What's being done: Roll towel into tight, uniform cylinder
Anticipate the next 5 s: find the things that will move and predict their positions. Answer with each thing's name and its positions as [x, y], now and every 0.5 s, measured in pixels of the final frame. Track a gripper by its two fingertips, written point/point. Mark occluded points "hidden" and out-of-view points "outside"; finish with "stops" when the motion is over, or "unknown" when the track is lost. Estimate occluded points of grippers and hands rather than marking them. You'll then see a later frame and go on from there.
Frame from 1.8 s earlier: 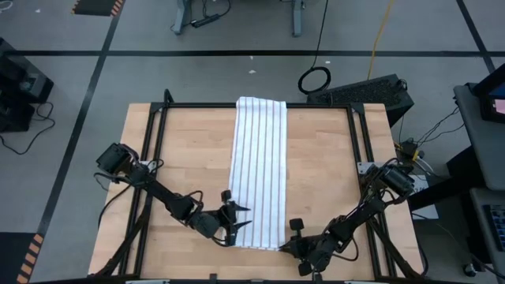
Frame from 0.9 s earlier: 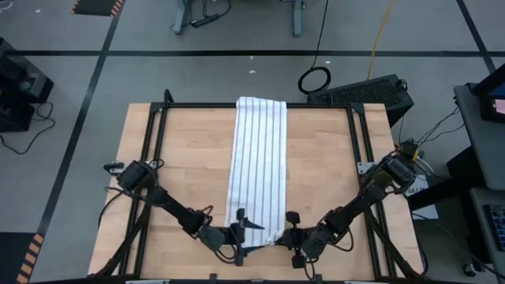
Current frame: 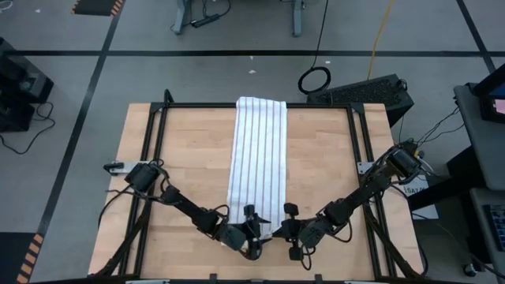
robot's left gripper: [271, 224]/[272, 240] [272, 228]/[272, 235] [270, 232]/[270, 233] [268, 235]/[268, 236] [268, 234]/[268, 235] [264, 234]/[265, 243] [248, 232]/[251, 243] [221, 224]/[224, 234] [216, 230]/[219, 240] [208, 229]/[211, 239] [210, 230]/[212, 239]
robot's right gripper: [273, 235]/[273, 235] [269, 231]/[269, 231] [274, 232]/[274, 226] [272, 237]/[271, 224] [269, 230]/[269, 230] [267, 226]/[267, 226] [264, 224]/[264, 224] [260, 225]/[260, 225] [250, 224]/[250, 224] [244, 229]/[244, 229] [246, 229]/[246, 229]

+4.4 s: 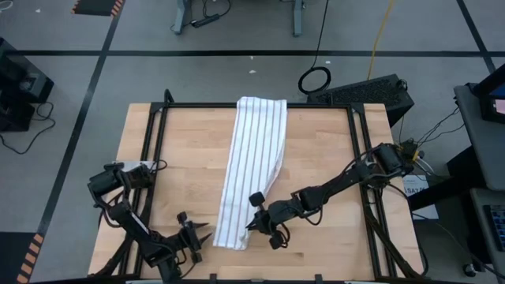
robot's left gripper: [209, 224]/[212, 234] [210, 231]/[212, 241] [203, 236]/[205, 243] [203, 230]/[206, 236] [211, 226]/[214, 235] [215, 219]/[224, 237] [224, 215]/[234, 231] [226, 218]/[234, 232] [229, 220]/[236, 230] [231, 216]/[237, 225] [233, 222]/[233, 222]
robot's right gripper: [245, 228]/[245, 228] [245, 230]/[245, 230] [241, 228]/[241, 228] [238, 230]/[238, 230] [230, 223]/[230, 223] [228, 215]/[228, 215] [228, 214]/[228, 214] [232, 215]/[232, 215] stops

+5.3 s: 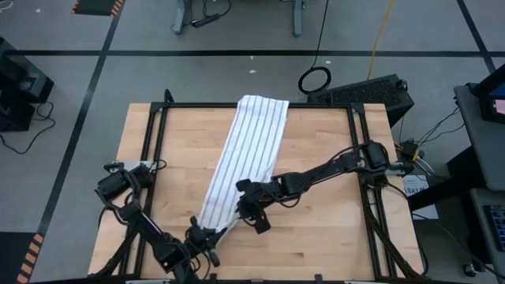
white striped towel: [244, 168] [243, 167] [243, 167] [243, 167] [243, 167] [252, 174] [264, 185] [266, 192] [266, 193] [266, 193] [266, 186]
robot's left gripper: [227, 228]/[227, 228] [224, 232]/[224, 232] [224, 231]/[224, 231] [224, 231]/[224, 231] [224, 231]/[224, 231] [224, 231]/[224, 231] [226, 226]/[226, 226] [216, 241]/[216, 241] [213, 241]/[213, 242] [214, 238]/[214, 238] [214, 234]/[214, 234]
robot's right gripper: [238, 218]/[236, 212] [266, 201]/[261, 192] [269, 186]/[263, 176] [267, 185]/[262, 176] [266, 181]/[263, 178] [282, 184]/[282, 183] [292, 206]/[292, 206] [283, 213]/[283, 211] [293, 185]/[293, 179] [297, 155]/[297, 154] [313, 149]/[313, 149]

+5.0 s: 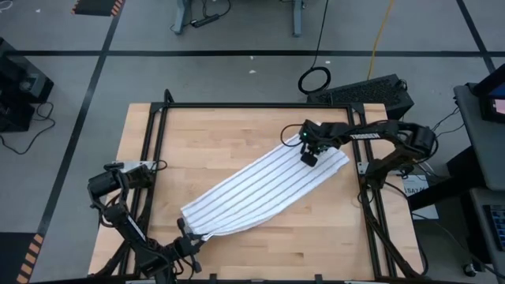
robot's left gripper: [214, 234]/[214, 234] [204, 216]/[204, 216] [205, 217]/[205, 217] [204, 217]/[204, 218] [204, 218]/[204, 218] [209, 220]/[209, 220] [211, 223]/[211, 223] stops
robot's right gripper: [313, 149]/[313, 149] [320, 172]/[320, 172] [334, 189]/[334, 189] [344, 177]/[344, 177] [322, 177]/[322, 177] [252, 205]/[252, 198] [220, 227]/[218, 215] [215, 227]/[214, 220] [215, 227]/[214, 219] [215, 230]/[213, 222] [214, 223]/[214, 216]

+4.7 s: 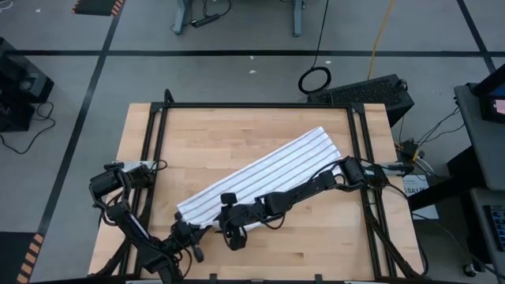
robot's left gripper: [212, 224]/[212, 224] [212, 224]/[212, 224] [211, 225]/[211, 225] [203, 235]/[206, 245] [196, 238]/[199, 250] [207, 228]/[212, 240] [216, 212]/[225, 227] [209, 210]/[218, 225] [205, 209]/[214, 224] [199, 207]/[209, 221] [200, 210]/[208, 224]
robot's right gripper: [215, 230]/[213, 220] [214, 220]/[214, 218] [215, 218]/[215, 218] [217, 217]/[217, 216] [222, 214]/[222, 214] [220, 208]/[219, 207] stops

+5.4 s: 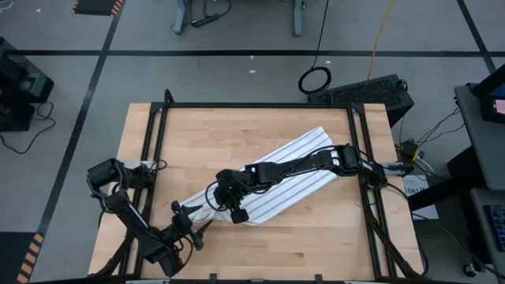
robot's left gripper: [204, 205]/[213, 219] [209, 203]/[215, 213] [213, 211]/[213, 212] [208, 222]/[208, 223] [204, 227]/[204, 227] [200, 221]/[200, 222] [199, 210]/[200, 211] [190, 208]/[191, 209] [192, 204]/[193, 204] [198, 192]/[199, 193] [193, 175]/[194, 175]
robot's right gripper: [218, 206]/[218, 206] [218, 206]/[218, 206] [219, 207]/[218, 206] [250, 202]/[247, 196] [287, 195]/[285, 190] [311, 190]/[312, 185] [331, 198]/[333, 193] [329, 196]/[331, 192] [332, 197]/[336, 194] [329, 198]/[333, 194] [329, 205]/[332, 202]

